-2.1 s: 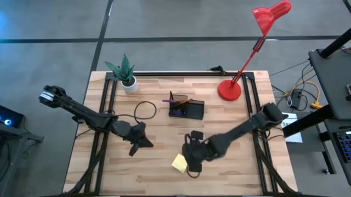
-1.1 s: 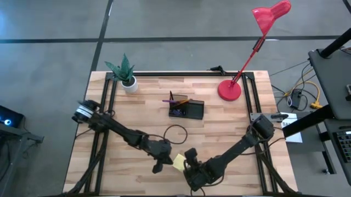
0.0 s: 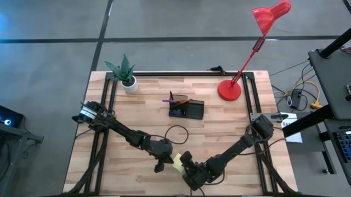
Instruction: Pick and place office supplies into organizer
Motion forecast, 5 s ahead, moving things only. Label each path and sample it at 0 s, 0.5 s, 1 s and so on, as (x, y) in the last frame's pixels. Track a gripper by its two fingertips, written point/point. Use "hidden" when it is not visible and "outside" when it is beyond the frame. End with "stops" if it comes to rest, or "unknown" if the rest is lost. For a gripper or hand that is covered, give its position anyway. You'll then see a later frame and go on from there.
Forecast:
yellow sticky note pad: (180, 163) (178, 158) (178, 157) (183, 136) (190, 122) (197, 111) (195, 109) stops
robot's left gripper: (174, 163)/(174, 163) (174, 163)/(174, 163) (174, 163)/(174, 163) (173, 157)/(173, 157) (162, 142)/(162, 142) (156, 145)/(156, 145) (154, 143)/(154, 143) (154, 142)/(154, 142) (156, 143)/(156, 143) (153, 133)/(153, 133) (135, 124)/(135, 124)
robot's right gripper: (185, 170)/(182, 165) (180, 160)/(178, 156) (178, 157)/(178, 157) (182, 143)/(182, 142) (198, 128)/(198, 128) (200, 116)/(200, 116) (196, 111)/(196, 111) (193, 113)/(194, 113) (189, 126)/(191, 120) (177, 137)/(179, 129) (182, 138)/(183, 131)

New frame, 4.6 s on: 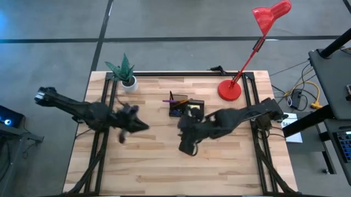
robot's left gripper: (149, 128)/(149, 128) (136, 125)/(136, 125) (136, 123)/(136, 123) (129, 116)/(129, 116) (129, 119)/(129, 119) (134, 116)/(134, 116) (141, 116)/(141, 116) (135, 96)/(135, 96) (134, 96)/(134, 96) (131, 92)/(131, 92) (129, 91)/(129, 91)
robot's right gripper: (178, 136)/(181, 129) (180, 141)/(182, 133) (192, 138)/(192, 132) (222, 129)/(219, 124) (236, 126)/(232, 120) (227, 124)/(224, 119) (221, 118)/(220, 115) (222, 119)/(220, 113) (221, 119)/(220, 114) (226, 116)/(225, 111) (224, 117)/(223, 112)

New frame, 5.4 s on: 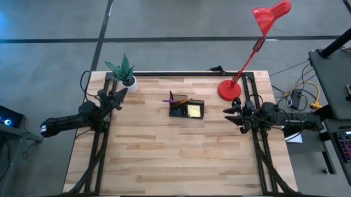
robot's left gripper: (128, 89)/(128, 89) (135, 98)/(135, 98) (139, 111)/(139, 111) (140, 112)/(140, 112) stops

